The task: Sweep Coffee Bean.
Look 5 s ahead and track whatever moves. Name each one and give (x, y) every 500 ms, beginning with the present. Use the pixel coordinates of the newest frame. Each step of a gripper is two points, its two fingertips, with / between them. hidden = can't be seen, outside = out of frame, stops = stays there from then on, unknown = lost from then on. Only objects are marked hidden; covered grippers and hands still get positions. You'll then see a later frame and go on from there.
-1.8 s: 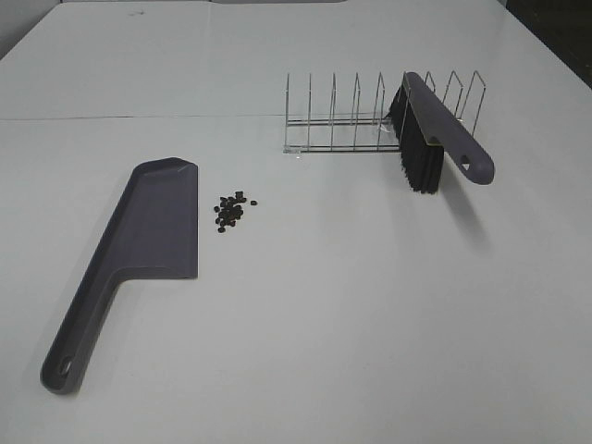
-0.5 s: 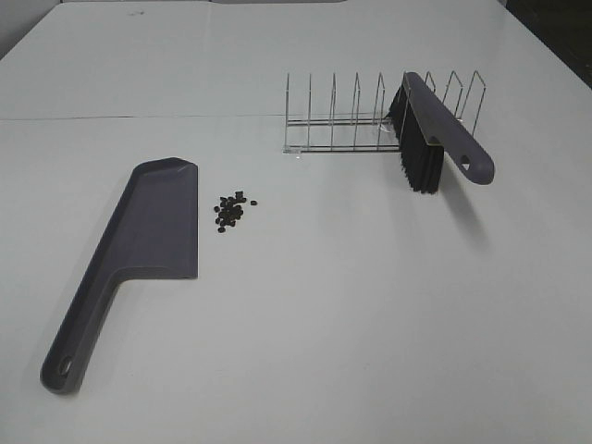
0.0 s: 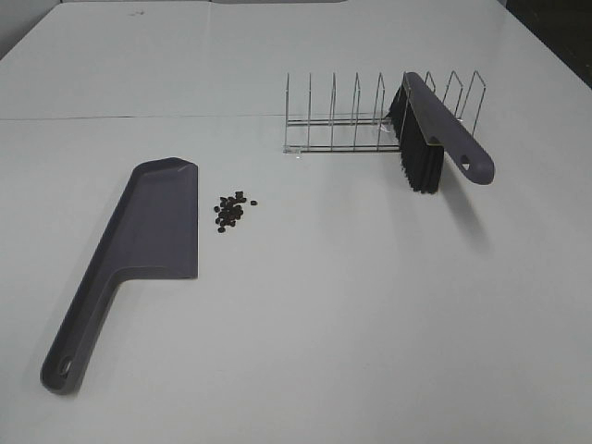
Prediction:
left gripper: outside outside outside outside outside outside outside outside (0, 266)/(52, 263) (15, 287)/(83, 284) (40, 307)/(112, 304)

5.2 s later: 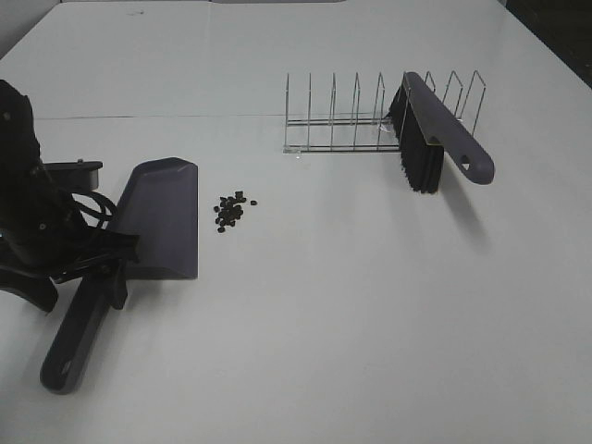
gray dustpan: (135, 250) (134, 249) (133, 249) (132, 232) (125, 205) (120, 203) stops
left gripper: (50, 312)/(119, 309) (62, 312)/(112, 310) (72, 312)/(106, 311) (71, 299)/(107, 297) (64, 276)/(102, 274) (57, 275)/(96, 273) stops
right gripper: outside outside outside outside outside outside outside outside (429, 75)/(483, 71) (424, 98)/(476, 96) (414, 124)/(464, 121)

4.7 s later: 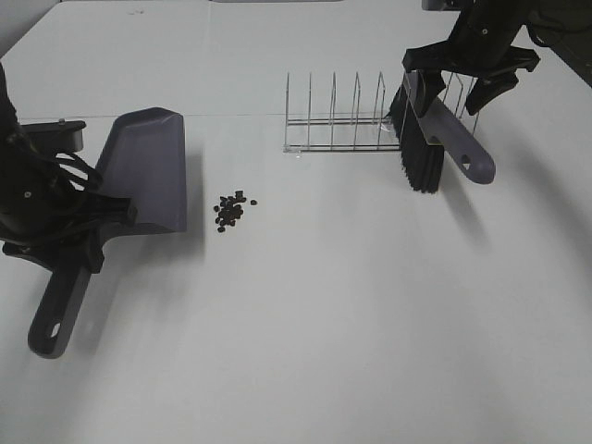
gray dustpan: (120, 203) (120, 203) (120, 203) (120, 203) (120, 203) (120, 203) (120, 203) (120, 203) (120, 203) (118, 204) (110, 210)
gray hand brush with black bristles: (433, 135) (433, 135) (432, 134) (430, 134) (437, 119) (447, 97) (452, 82) (453, 74) (454, 51) (445, 21) (407, 65)
left gripper: (57, 275)/(96, 273) (57, 275)/(96, 273) (57, 275)/(96, 273) (57, 275)/(96, 273) (57, 275)/(96, 273) (57, 275)/(96, 273) (57, 275)/(96, 273) (57, 275)/(96, 273) (57, 275)/(96, 273) (52, 274)/(91, 273) (41, 278)/(81, 278)
right gripper: (420, 117)/(471, 115) (409, 130)/(458, 127) (408, 140)/(445, 135) (410, 144)/(442, 138) (417, 119)/(447, 111) (428, 82)/(454, 71) (431, 68)/(459, 57) (432, 61)/(461, 50) (435, 35)/(462, 25) outside (356, 64)/(389, 50)

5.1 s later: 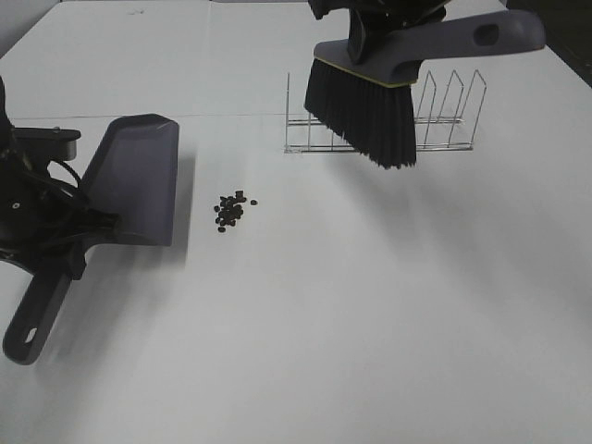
gray dustpan: (107, 212) (112, 241) (126, 246) (132, 247) stops
gray hand brush with black bristles: (394, 84) (400, 123) (390, 138) (359, 173) (308, 212) (246, 223) (204, 226) (223, 194) (285, 142) (346, 120) (397, 135)
pile of coffee beans: (230, 211) (230, 211) (230, 211) (230, 211) (230, 211) (214, 214) (159, 225) (143, 231) stops
left gripper: (39, 279)/(78, 279) (43, 304)/(79, 305) (59, 307)/(94, 309) (66, 307)/(101, 310) stops
right gripper: (356, 64)/(389, 50) (365, 101)/(396, 89) (356, 117)/(387, 105) (327, 150)/(357, 139) (274, 188)/(304, 178) (210, 202)/(241, 192) (171, 199)/(203, 189) (181, 170)/(213, 160) (244, 119)/(274, 108) (308, 97)/(338, 85) (362, 112)/(391, 99)

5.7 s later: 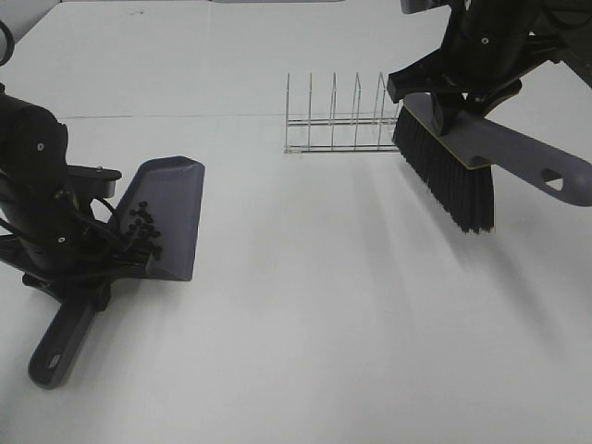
gray hand brush with black bristles: (472, 157) (472, 154) (465, 161) (461, 159) (456, 155) (452, 145) (451, 133) (451, 123) (453, 128) (446, 141) (443, 147)
right gripper: (440, 134)/(469, 121) (444, 130)/(472, 120) (437, 141)/(466, 131) (434, 137)/(462, 128) (431, 130)/(459, 123) (429, 121)/(458, 114) (430, 109)/(459, 103) (432, 99)/(462, 94) (435, 103)/(465, 98) (428, 118)/(457, 112) (421, 117)/(459, 112)

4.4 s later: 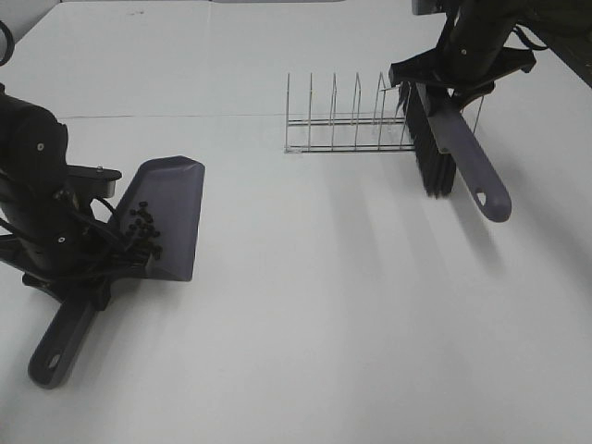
gray dustpan: (132, 247) (132, 247) (132, 247) (135, 246) (172, 233) (209, 220) (216, 220) stops
pile of coffee beans: (142, 232) (142, 232) (142, 232) (144, 231) (179, 220) (215, 209) (220, 210) stops
left gripper: (66, 307)/(101, 310) (66, 307)/(101, 310) (66, 307)/(101, 310) (68, 306)/(104, 309) (111, 290)/(145, 293) (153, 275)/(186, 277) (154, 277)/(217, 277) (49, 189)/(97, 189) outside outside outside
right gripper: (428, 116)/(458, 110) (424, 124)/(455, 118) (414, 95)/(479, 89) (453, 99)/(526, 84) outside outside outside outside outside outside outside

